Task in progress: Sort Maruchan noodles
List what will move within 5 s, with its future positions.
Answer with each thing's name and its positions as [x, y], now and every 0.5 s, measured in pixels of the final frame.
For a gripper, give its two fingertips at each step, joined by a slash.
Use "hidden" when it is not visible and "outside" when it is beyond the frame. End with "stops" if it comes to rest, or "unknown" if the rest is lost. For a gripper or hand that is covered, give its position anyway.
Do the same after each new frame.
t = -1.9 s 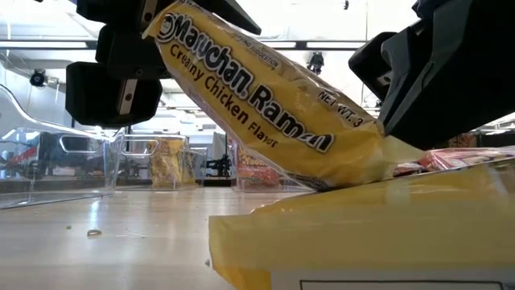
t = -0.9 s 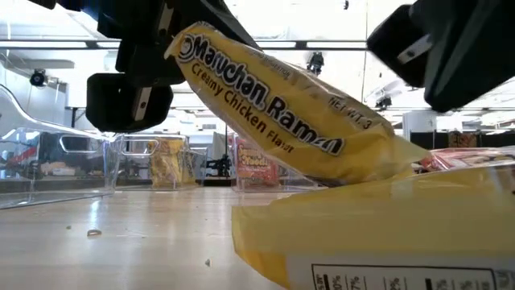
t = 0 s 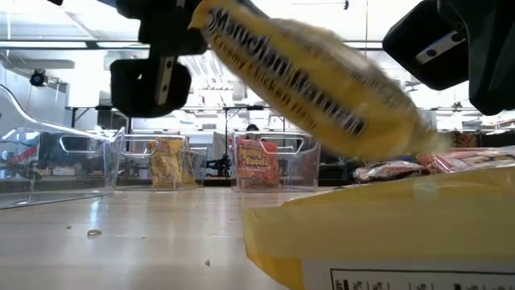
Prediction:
yellow Creamy Chicken ramen packet: [314, 87] [309, 86] [272, 96] [224, 111] [175, 125] [162, 149] [168, 162] stops
robot's left gripper: [278, 36]/[278, 35] [285, 38]/[285, 38] [243, 21]/[243, 21] [165, 55]/[165, 55] [160, 99]/[160, 99] [165, 131]/[165, 131] [164, 139]/[165, 140] [167, 120]/[171, 124] [220, 80]/[224, 75] [153, 6]/outside [144, 17]/outside
robot's right gripper: [508, 130]/[502, 131] outside outside outside/[509, 134] [510, 139]/[503, 139] [501, 141]/[495, 141] [464, 144]/[459, 144] [435, 146]/[431, 145] [446, 103]/[441, 104] [478, 75]/[473, 78] outside

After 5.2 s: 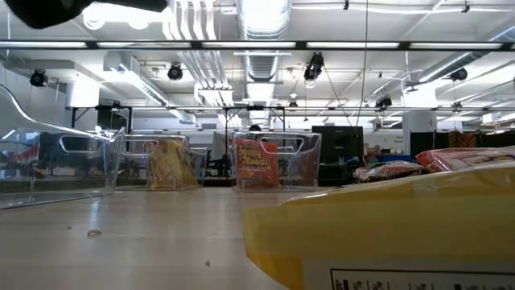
black Fire Noodle packet: hidden hidden hidden hidden [507, 156] [481, 153] [485, 152] [488, 152] [489, 149] [484, 141] [484, 140]
robot's left gripper: [168, 4]/outside [232, 13]/outside [323, 33]/[340, 16] [337, 22]/[354, 4] [339, 26]/[357, 8] [332, 85]/[346, 78] [372, 138]/[387, 135] [386, 174]/[399, 174] [395, 201]/[407, 202] stops
robot's right gripper: outside outside outside outside outside [495, 86]/[491, 91] outside outside outside outside outside

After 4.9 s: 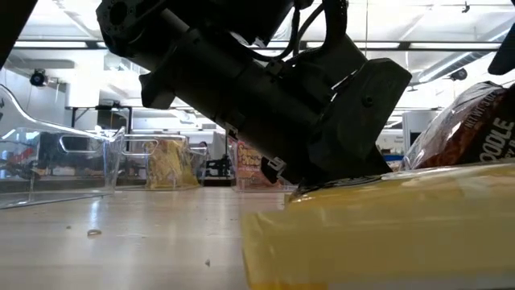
black Fire Noodle packet: [484, 140] [484, 142] [483, 143] [481, 145] [480, 147] [477, 146] [470, 144] [459, 137] [449, 126] [440, 115] [400, 90]
robot's left gripper: [397, 204]/[408, 205] [397, 204]/[408, 204] [396, 204]/[407, 204] [396, 203]/[407, 204] [396, 203]/[407, 203] [397, 200]/[409, 200] [392, 159]/[402, 157] [353, 136]/[360, 134] [281, 65]/[284, 58] [284, 32]/[288, 12] [305, 21]/outside
robot's right gripper: outside outside [461, 116]/[502, 151] [459, 129]/[500, 161] [464, 140]/[497, 165] [468, 144]/[490, 161] [473, 147]/[485, 158] [480, 145]/[480, 151] [498, 123]/[485, 127] [484, 111]/[470, 116] [430, 81]/[416, 85]

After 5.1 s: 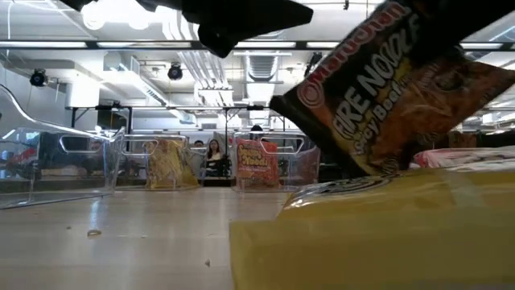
black Fire Noodle packet: [390, 85] [353, 63] [335, 46] [332, 41] [332, 42] [335, 50] [337, 57] [298, 60] [231, 82] [157, 188] [153, 189]
robot's left gripper: [310, 14]/outside [309, 21]/outside [309, 21]/outside [310, 29]/[316, 3] [311, 24]/[315, 8] [312, 23]/[314, 11] [313, 19]/[313, 18] [306, 35]/[306, 35] [229, 26]/[229, 26] [183, 31]/[183, 31] [163, 99]/[161, 92]
robot's right gripper: [416, 75]/[403, 80] [368, 46]/[357, 51] [353, 21]/[341, 27] [345, 10]/[332, 14] [343, 8]/[331, 13] [345, 5]/[330, 12] [349, 5]/[330, 14] outside [387, 4]/[371, 19] [380, 20]/[367, 33] [338, 122]/[329, 119]

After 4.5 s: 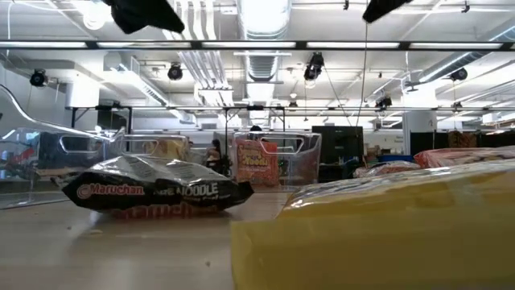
yellow Creamy Chicken ramen packet: [394, 238] [394, 238] [394, 237] [394, 236] [394, 236] [408, 232] [429, 228] [439, 230] [445, 230] [448, 229] [451, 228]
black Fire Noodle packet: [157, 188] [153, 189] [151, 189] [151, 189] [151, 189] [151, 189] [152, 188] [160, 192] [169, 191] [176, 191] [182, 190]
clear plastic bin: [44, 157] [44, 157] [44, 157] [44, 157] [44, 157] [44, 147] [44, 131] [44, 124] [44, 115] [48, 118] [52, 125]
robot's left gripper: [183, 31]/[183, 31] [163, 99]/[161, 92] [133, 117]/[131, 107] [151, 127]/[155, 123] [156, 154]/[160, 151] [159, 172]/[162, 169] [185, 182]/[187, 178] [170, 148]/[172, 144] [117, 118]/[119, 115] [107, 109]/[108, 104] [72, 112]/[70, 109]
robot's right gripper: [380, 20]/[367, 33] [338, 122]/[329, 119] [251, 154]/[254, 148] [205, 186]/[215, 176] [206, 197]/[212, 179] [206, 200]/[208, 175] [219, 219]/[215, 192] [232, 226]/[227, 200] [240, 221]/[235, 196] [250, 225]/[244, 200] [256, 228]/[250, 203]

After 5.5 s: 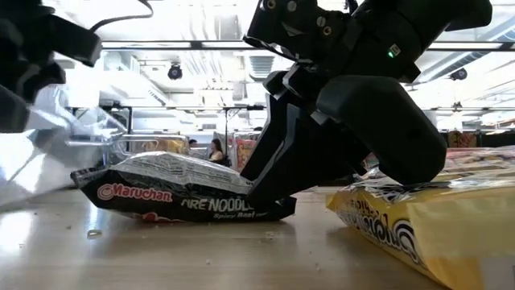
yellow Creamy Chicken ramen packet: [454, 227] [456, 227] [459, 226] [459, 225] [461, 223] [463, 219] [464, 214] [465, 211] [469, 210] [484, 207] [495, 205]
black Fire Noodle packet: [182, 190] [186, 190] [192, 190] [191, 190] [191, 191] [189, 191] [198, 191] [209, 190] [227, 189] [252, 189] [268, 189]
clear plastic bin: [44, 145] [52, 163] [52, 163] [52, 163] [53, 162] stops
robot's left gripper: [12, 132]/[4, 132] [39, 133]/[33, 133] [124, 86]/[123, 79] [134, 90]/[130, 74] [129, 65]/[140, 24] [115, 108]/[148, 67] [121, 84]/[144, 48] [139, 10]/outside [129, 69]/[162, 33] [183, 109]/[202, 88] [218, 159]/[228, 145]
robot's right gripper: [259, 230]/[252, 205] [259, 230]/[252, 205] [257, 194]/[254, 178] [282, 243]/[275, 220] [292, 256]/[282, 231] [294, 263]/[284, 240] [282, 203]/[274, 192] [254, 213]/[251, 201] [281, 224]/[277, 212] [326, 237]/[316, 223] [348, 239]/[334, 224]

